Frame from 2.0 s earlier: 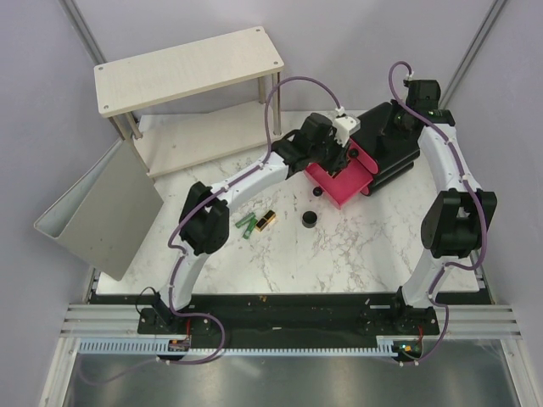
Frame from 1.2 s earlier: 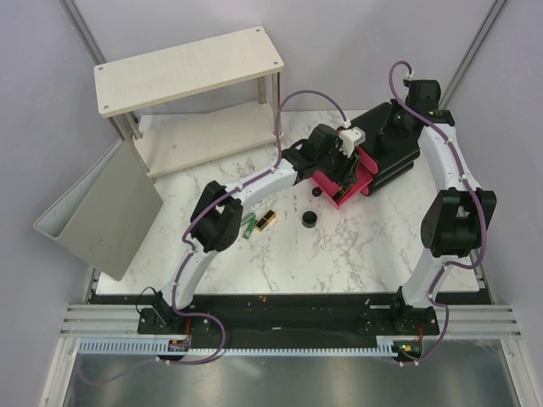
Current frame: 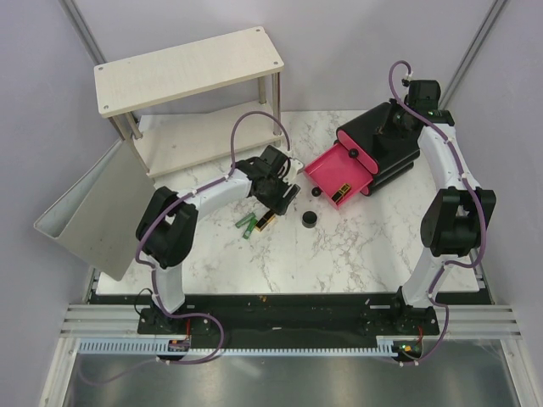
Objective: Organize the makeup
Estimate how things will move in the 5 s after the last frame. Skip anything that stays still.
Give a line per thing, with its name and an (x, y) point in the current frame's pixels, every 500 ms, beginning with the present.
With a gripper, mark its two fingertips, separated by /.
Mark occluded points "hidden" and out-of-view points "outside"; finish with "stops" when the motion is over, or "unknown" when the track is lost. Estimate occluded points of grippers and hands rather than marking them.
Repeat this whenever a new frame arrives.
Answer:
black and gold lipstick: (266, 220) (265, 221) (265, 222) (283, 181) (320, 173) (337, 176) (337, 182) stops
robot's left gripper: (269, 201)/(284, 213) (267, 213)/(276, 220) (268, 215)/(273, 218) (288, 172)/(293, 175) (327, 163)/(332, 167) (343, 167)/(347, 170) (344, 172)/(351, 176) (337, 169)/(348, 176) (272, 179)/(285, 187) (251, 223)/(263, 229) (256, 230)/(265, 235)

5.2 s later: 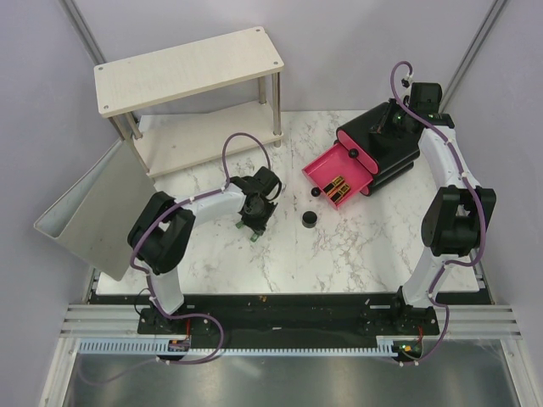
green tube: (257, 232) (285, 192) (308, 173) (324, 172) (320, 174) stops
green tube: (245, 220) (245, 220) (245, 220) (245, 220) (245, 220) (245, 220) (245, 220) (245, 220) (279, 173) (323, 160) (330, 171)
robot's left gripper: (259, 232)/(260, 232) (278, 195)/(279, 195) (321, 166)/(321, 166) (325, 170)/(330, 172) (313, 161)/(325, 166) (238, 196)/(251, 202) (234, 220)/(247, 225) (245, 223)/(246, 223) (281, 175)/(281, 176) (322, 165)/(323, 166) (330, 163)/(339, 167)

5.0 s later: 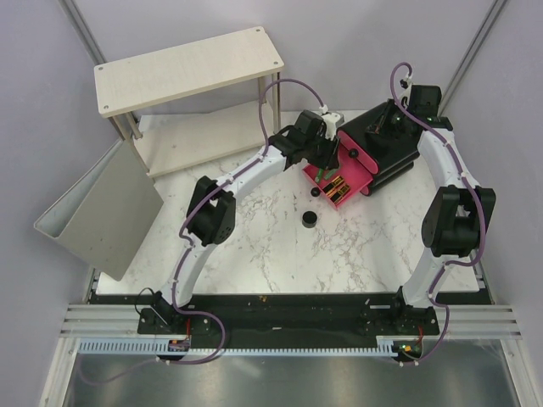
black and gold lipstick: (341, 193) (341, 193) (341, 193) (341, 193) (341, 194) (343, 191) (354, 181) hidden hidden hidden hidden
black and gold lipstick: (333, 184) (333, 184) (333, 184) (333, 184) (333, 185) (336, 182) (346, 174) hidden hidden hidden hidden
green tube: (330, 171) (330, 171) (330, 171) (330, 171) (329, 173) (331, 170) (342, 164) hidden hidden hidden hidden
pink drawer with black knob: (340, 175) (340, 175) (340, 175) (340, 175) (340, 175) (342, 173) (352, 165) (366, 155) (370, 152) stops
robot's left gripper: (330, 163)/(338, 167) (312, 167)/(321, 173) (298, 197)/(307, 204) (312, 186)/(322, 193) (315, 193)/(323, 201) (314, 194)/(320, 199) (327, 179)/(333, 184) (344, 169)/(350, 173) (351, 166)/(358, 170) (342, 164)/(356, 175) (338, 174)/(350, 183)

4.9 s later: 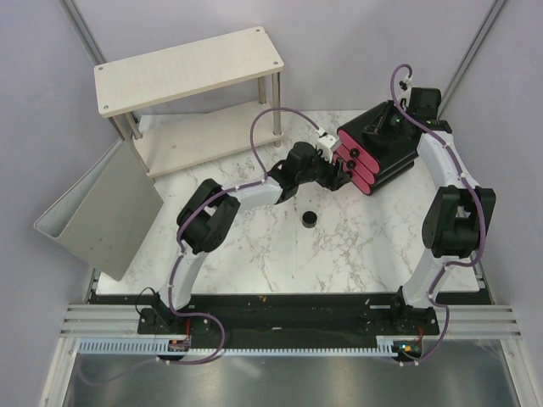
robot's left gripper: (338, 171)/(350, 180) (345, 168)/(357, 176) (346, 167)/(358, 174) (341, 171)/(352, 178) (344, 171)/(354, 177) (345, 172)/(354, 177) (342, 176)/(350, 180) (330, 175)/(345, 182) (321, 166)/(335, 167) (333, 183)/(343, 175) (335, 181)/(343, 172)

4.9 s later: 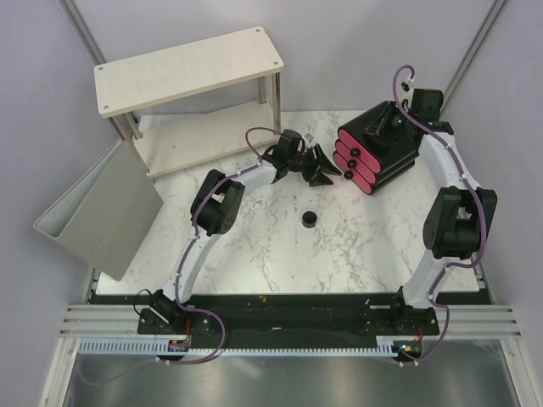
pink drawer with black knob: (367, 162) (367, 162) (367, 162) (367, 162) (367, 162) (364, 164) (353, 172) (346, 179) stops
robot's left gripper: (333, 184)/(341, 175) (337, 184)/(344, 176) (344, 187)/(350, 178) (347, 183)/(351, 175) (349, 179)/(351, 176) (344, 181)/(347, 177) (332, 188)/(335, 184) (322, 199)/(326, 195) (317, 199)/(324, 195) (309, 187)/(317, 187) (301, 214)/(311, 221)

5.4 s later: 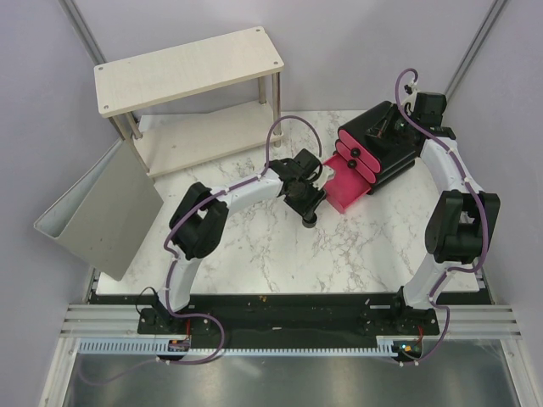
small round black jar: (310, 220) (310, 220) (310, 220) (310, 218) (322, 200) (332, 181) (331, 179) (330, 180) stops
robot's left gripper: (300, 211)/(311, 220) (306, 212)/(317, 222) (304, 216)/(316, 227) (306, 215)/(316, 224) (315, 204)/(324, 213) (329, 175)/(341, 182) (326, 171)/(338, 178) (327, 178)/(339, 184) (328, 177)/(345, 185) (321, 154)/(336, 162) (303, 192)/(313, 197)

